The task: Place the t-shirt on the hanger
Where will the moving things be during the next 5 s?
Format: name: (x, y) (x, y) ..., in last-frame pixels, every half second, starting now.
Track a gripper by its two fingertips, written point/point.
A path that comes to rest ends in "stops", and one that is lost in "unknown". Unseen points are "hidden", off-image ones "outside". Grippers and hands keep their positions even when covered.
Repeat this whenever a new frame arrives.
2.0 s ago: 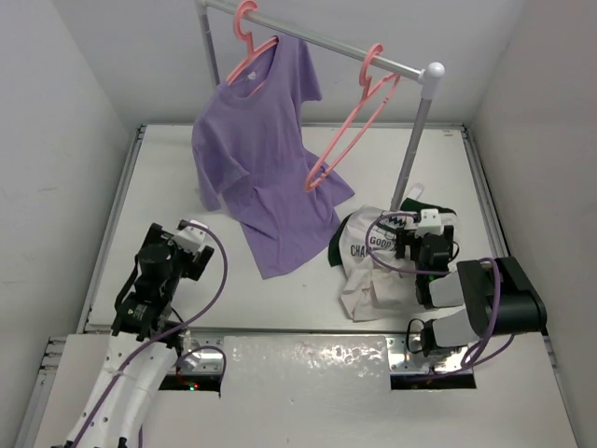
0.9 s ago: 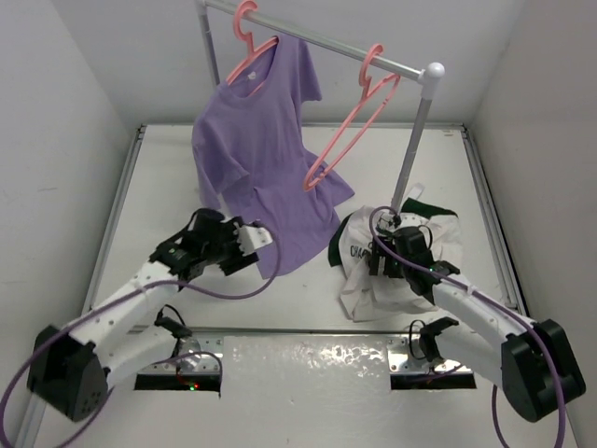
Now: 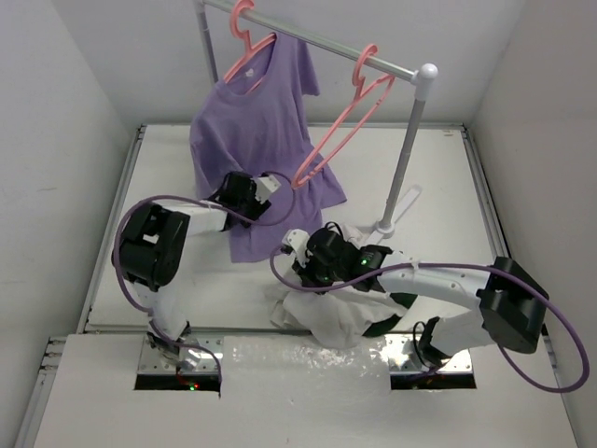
white and green t-shirt: (340, 294) (337, 292) (336, 291) (325, 255) (310, 228) (293, 257) (285, 278) (285, 278) (277, 251) (280, 266) (280, 270)
pink hanger: (346, 120) (354, 121) (357, 122) (350, 121) (346, 118) (351, 113) (349, 114) (348, 117) (328, 108) (370, 109) (354, 126)
robot's left gripper: (237, 201)/(249, 215) (247, 198)/(261, 218) (311, 246)/(315, 275) (298, 249)/(298, 251) (254, 181)/(255, 184) (228, 277)/(224, 303) (289, 235)/(296, 258) (299, 242)/(300, 243) (253, 176)/(254, 178) (219, 270)/(220, 277) (225, 230)/(232, 252)
robot's right gripper: (304, 285)/(306, 281) (350, 253)/(366, 247) (384, 274)/(408, 279) (380, 255)/(381, 255) (360, 201)/(360, 201) (359, 288)/(383, 283) (349, 264)/(372, 262) (349, 280)/(353, 279) (348, 217)/(349, 217) (367, 279)/(373, 279) (350, 272)/(370, 265)

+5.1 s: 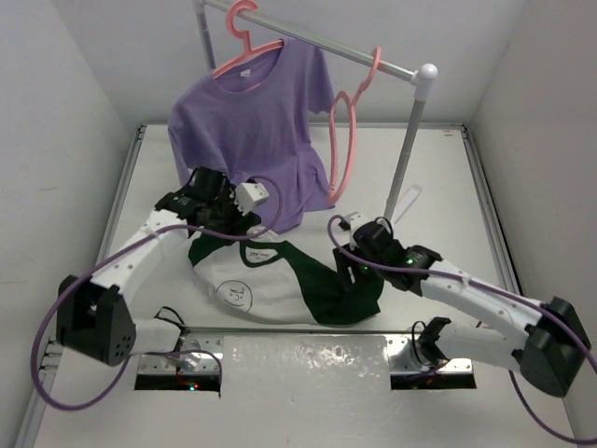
pink hanger: (349, 131) (340, 122) (331, 113) (323, 110) (316, 107) (311, 104) (324, 99) (301, 83) (282, 142) (282, 217) (294, 237)
robot's left gripper: (232, 219)/(243, 237) (239, 228)/(242, 231) (240, 209)/(242, 211) (239, 182)/(254, 202) (280, 65)/(308, 93) (286, 93)/(322, 119) (298, 127)/(307, 134) (281, 114)/(284, 116) (247, 135)/(249, 138) (240, 227)/(241, 230) (252, 240)/(253, 243)
robot's right gripper: (338, 278)/(357, 269) (320, 277)/(338, 265) (304, 230)/(324, 213) (311, 238)/(331, 220) (312, 234)/(332, 216) (312, 234)/(331, 217) (310, 233)/(329, 215) (311, 234)/(330, 214) (316, 249)/(329, 224) (316, 250)/(322, 220) (315, 249)/(317, 220)

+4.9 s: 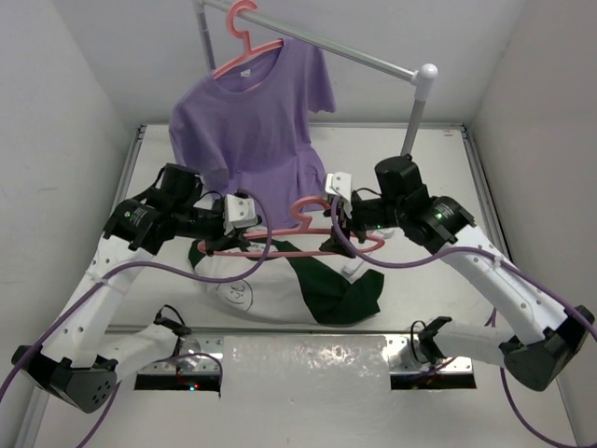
pink hanger: (295, 235) (293, 243) (306, 248) (345, 250) (349, 251) (319, 254) (309, 261) (308, 279) (311, 287) (310, 289) (320, 277)
robot's left gripper: (251, 240)/(251, 243) (255, 236)/(255, 239) (257, 215)/(261, 242) (236, 184)/(254, 198) (226, 231)/(230, 235) (236, 215)/(238, 217) (239, 225)/(240, 227) (212, 267)/(212, 287) (240, 237)/(247, 251) (236, 257)/(236, 259) (257, 221)/(257, 223)
robot's right gripper: (320, 246)/(323, 215) (304, 237)/(304, 236) (311, 244)/(311, 243) (346, 246)/(346, 245) (346, 248)/(347, 247) (316, 250)/(316, 250) (309, 257)/(310, 256) (309, 284)/(310, 283) (307, 291)/(307, 290) (306, 293)/(306, 292) (316, 274)/(316, 273)

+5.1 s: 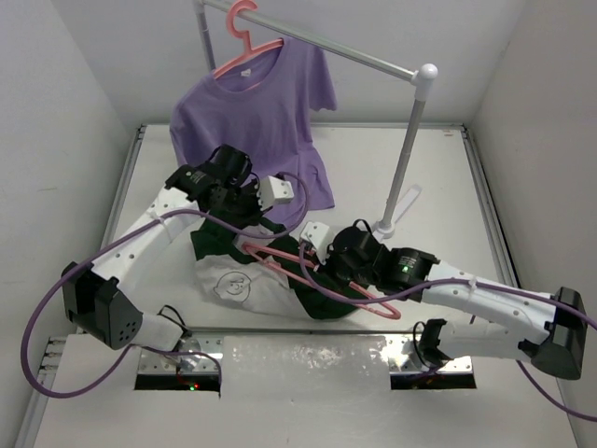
pink hanger: (322, 274) (316, 263) (305, 264) (297, 271) (288, 271) (286, 271) (289, 266) (291, 235) (285, 237) (285, 251) (284, 256)
robot's left gripper: (259, 221)/(259, 224) (269, 218)/(270, 220) (275, 214)/(276, 217) (236, 201)/(246, 210) (220, 230)/(235, 242) (232, 233)/(234, 235) (237, 231)/(239, 232) (252, 202)/(253, 204) (262, 215)/(265, 228) (232, 212)/(241, 242) (247, 214)/(251, 243)
robot's right gripper: (318, 272)/(319, 270) (306, 261)/(307, 260) (289, 247)/(289, 246) (280, 265)/(281, 264) (277, 266)/(278, 266) (279, 265)/(279, 265) (281, 260)/(281, 259) (283, 221)/(284, 220) (280, 227)/(281, 226) (280, 240)/(281, 239) (278, 251)/(278, 250)

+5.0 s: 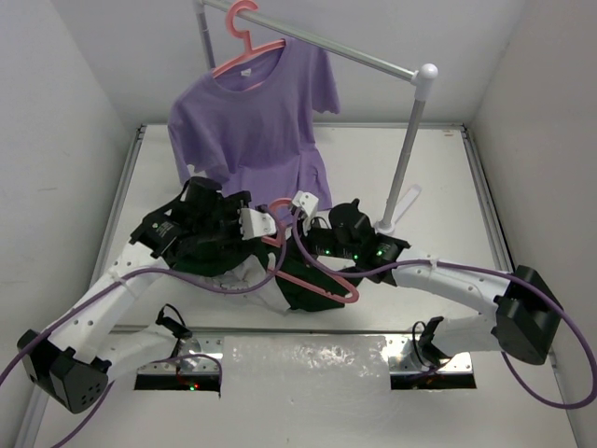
white and green t-shirt: (264, 263) (264, 267) (265, 266) (267, 266) (267, 266) (267, 266) (274, 265) (280, 266) (283, 266) (286, 266) (295, 266)
pink hanger: (285, 256) (284, 263) (267, 276) (260, 279) (259, 274) (261, 272) (267, 256) (273, 244) (276, 241) (275, 226) (280, 233)
robot's left gripper: (245, 211)/(250, 241) (250, 251)/(250, 254) (231, 267)/(230, 271) (228, 268)/(228, 271) (229, 262)/(228, 266) (229, 260)/(229, 264) (229, 248)/(229, 252) (233, 230)/(234, 234) (233, 225)/(234, 229) (230, 220)/(231, 224) (230, 231)/(231, 234)
robot's right gripper: (278, 249)/(278, 248) (280, 258)/(280, 257) (291, 281)/(301, 248) (272, 260)/(285, 248) (258, 256)/(272, 244) (255, 245)/(263, 242) (309, 229)/(310, 229) (342, 235)/(343, 235) (351, 230)/(351, 230) (358, 230)/(359, 230) (366, 225)/(366, 225)

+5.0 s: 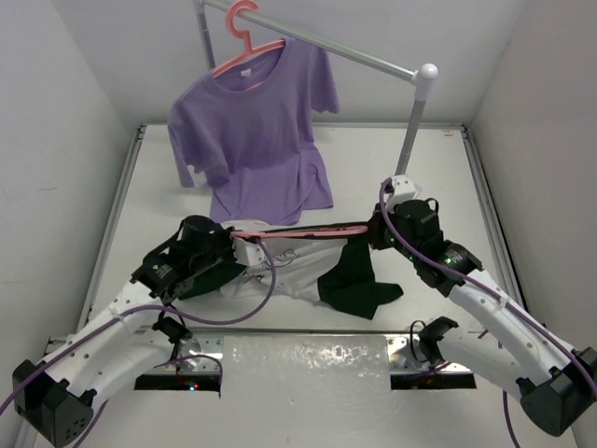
white and green t-shirt: (295, 266) (294, 267) (293, 268) (292, 268) (292, 269) (292, 268) (306, 262) (310, 260) (310, 259) (321, 260) (332, 260)
pink hanger: (280, 233) (281, 234) (282, 236) (283, 238) (284, 241) (286, 238) (306, 229) (311, 225) (313, 223) (321, 225) (328, 226)
robot's left gripper: (229, 231)/(230, 234) (229, 228)/(229, 231) (221, 225)/(222, 228) (231, 229)/(231, 232) (240, 241)/(240, 244) (241, 240)/(241, 244) (234, 190)/(249, 213) (248, 213)/(270, 231) (256, 222)/(258, 223) (246, 196)/(251, 203) (244, 167)/(258, 205)
robot's right gripper: (365, 225)/(366, 225) (364, 227)/(365, 227) (353, 218)/(354, 218) (321, 226)/(336, 209) (298, 254)/(299, 229) (288, 240)/(288, 239) (316, 227)/(317, 226) (318, 224)/(318, 223) (320, 225)/(320, 224) (330, 223)/(331, 222) (335, 222)/(336, 221)

